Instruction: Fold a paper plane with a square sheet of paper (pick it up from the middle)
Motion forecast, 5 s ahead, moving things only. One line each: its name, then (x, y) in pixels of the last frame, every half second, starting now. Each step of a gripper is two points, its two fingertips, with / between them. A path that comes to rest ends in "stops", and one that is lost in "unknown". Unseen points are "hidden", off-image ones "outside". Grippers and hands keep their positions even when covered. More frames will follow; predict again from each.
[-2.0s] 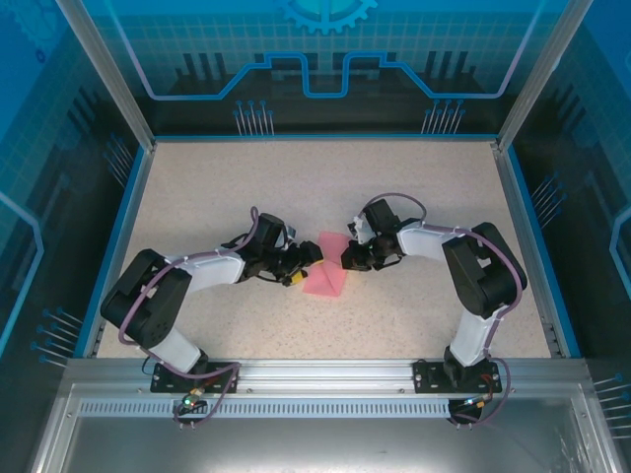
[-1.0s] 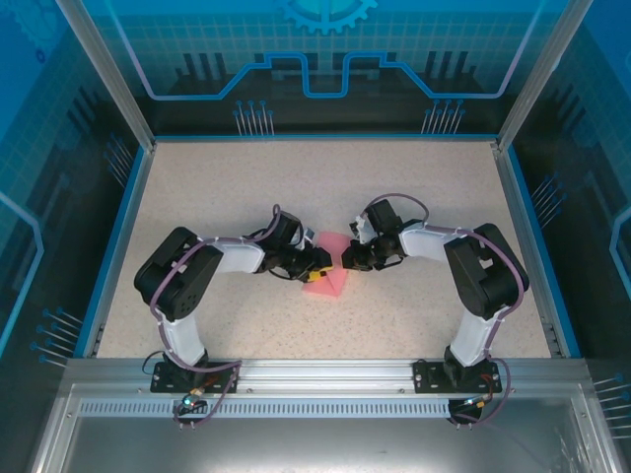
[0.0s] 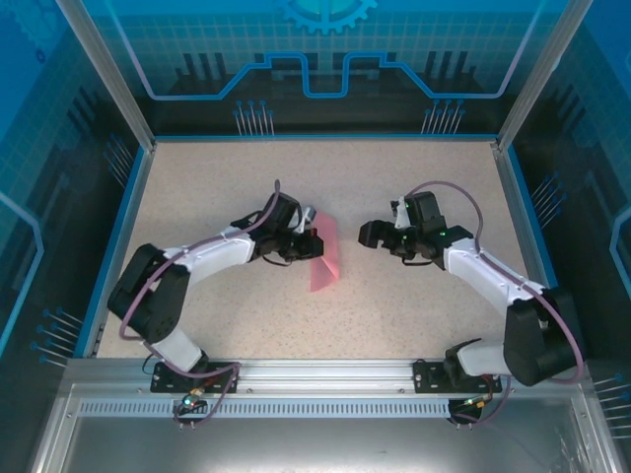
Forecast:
pink folded paper: (323, 250) (312, 240) (300, 230) (302, 240) (315, 249) (321, 250) (321, 251) (322, 256) stops
robot's left gripper: (323, 252)/(323, 252) (278, 218)/(279, 218) (293, 240)/(293, 240) (303, 249)/(304, 249) (318, 250)/(337, 257) (285, 230)/(316, 220) (238, 254)/(265, 234) (242, 254)/(268, 234) (272, 257)/(283, 249) (302, 270)/(302, 270) (306, 278)/(306, 278)
robot's right gripper: (362, 237)/(385, 245) (372, 223)/(401, 234) (389, 226)/(419, 242) (407, 237)/(436, 254) (397, 234)/(426, 250) (348, 226)/(372, 233) (279, 250)/(299, 251) (285, 269)/(304, 266) (305, 266)/(315, 266) (311, 268)/(312, 268) (313, 275)/(314, 275)

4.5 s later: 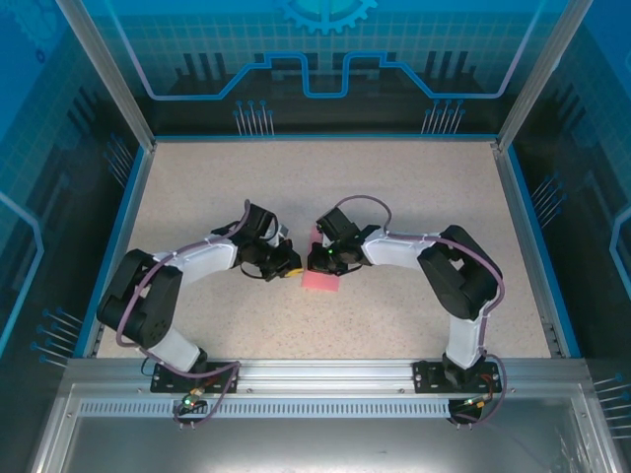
robot's left gripper: (302, 270)/(302, 270) (306, 278)/(306, 278) (308, 283)/(308, 283) (308, 286)/(308, 285) (308, 286)/(308, 286) (318, 256)/(322, 254) (318, 261)/(318, 261) (314, 264)/(315, 264) (309, 269)/(310, 268) stops
robot's right gripper: (311, 268)/(312, 268) (313, 275)/(314, 275) (312, 275)/(313, 275) (314, 276)/(315, 276) (343, 252)/(346, 253) (346, 248)/(362, 255) (339, 264)/(357, 273) (334, 277)/(348, 283) (331, 287)/(343, 291) (327, 290)/(336, 292) (319, 285)/(329, 288)

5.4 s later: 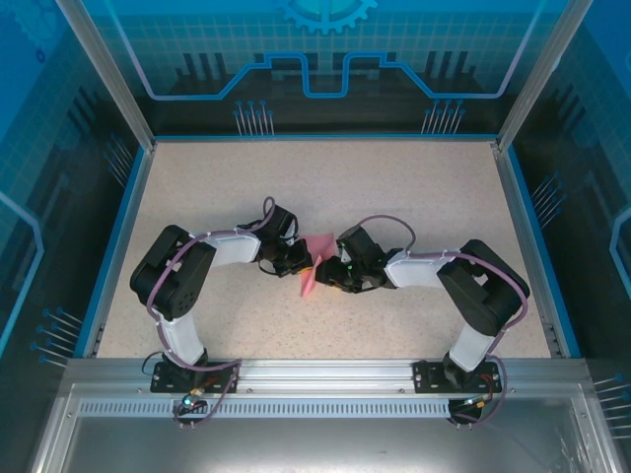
robot's right gripper: (318, 278)/(329, 282) (318, 271)/(333, 277) (316, 267)/(330, 273) (318, 272)/(328, 279) (329, 284)/(330, 285) (334, 286)/(337, 287) (336, 286)/(341, 289) (327, 283)/(328, 284) (317, 278)/(318, 278) stops

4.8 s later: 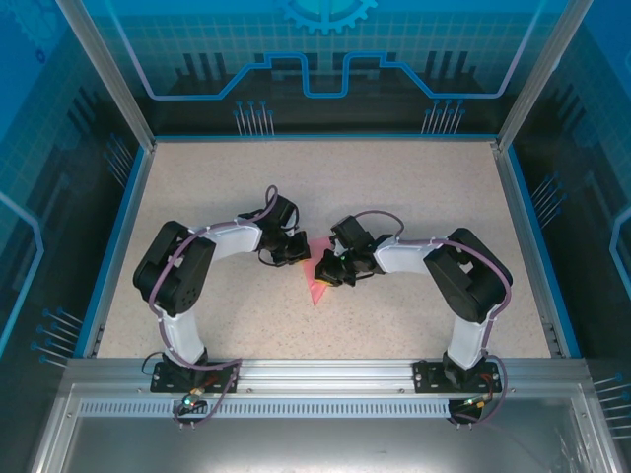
robot's left gripper: (307, 259)/(307, 259) (306, 261)/(307, 261) (306, 261)/(307, 261) (306, 261)/(307, 261) (306, 260)/(306, 260) (294, 244)/(295, 243) (305, 263)/(306, 263) (312, 271)/(313, 270) (307, 277)/(307, 277) stops

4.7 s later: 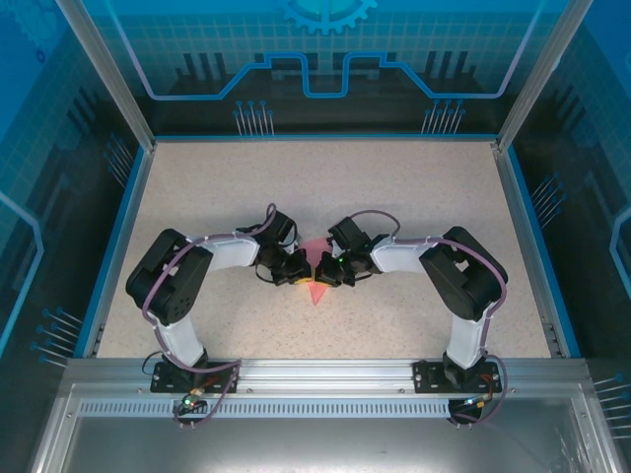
robot's left gripper: (309, 279)/(310, 279) (308, 279)/(309, 279) (307, 279)/(307, 279) (307, 279)/(307, 279) (307, 279)/(307, 279) (307, 278)/(307, 278) (307, 278)/(308, 278) (307, 278)/(308, 278) (307, 278)/(308, 278) (308, 277)/(308, 277) (311, 265)/(312, 265)
robot's right gripper: (317, 282)/(317, 282) (319, 282)/(319, 282) (321, 277)/(321, 277) (331, 269)/(331, 269) (322, 260)/(322, 260) (329, 264)/(329, 264) (332, 261)/(332, 261) (313, 293)/(313, 293) (313, 299)/(313, 299) (320, 283)/(320, 283) (326, 265)/(326, 265)

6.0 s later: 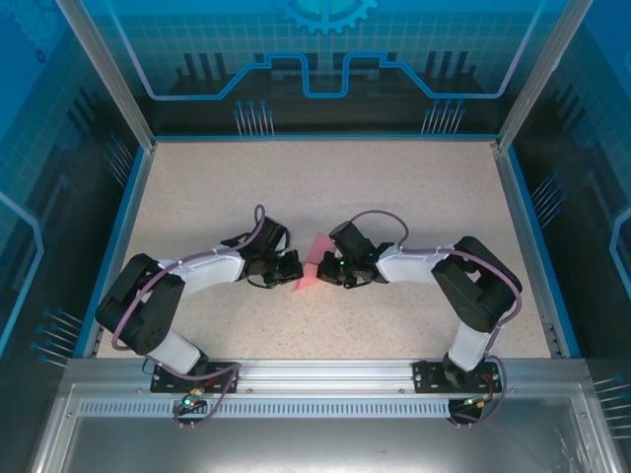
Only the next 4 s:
robot's left gripper: (300, 275)/(301, 275) (300, 270)/(301, 269) (310, 277)/(310, 277) (310, 283)/(310, 283) stops
robot's right gripper: (320, 275)/(320, 275) (316, 276)/(316, 276) (318, 274)/(318, 274) (317, 274)/(317, 274) (316, 276)/(316, 276) (315, 280)/(315, 280) (317, 281)/(317, 281) (344, 265)/(344, 265) (317, 272)/(317, 272)

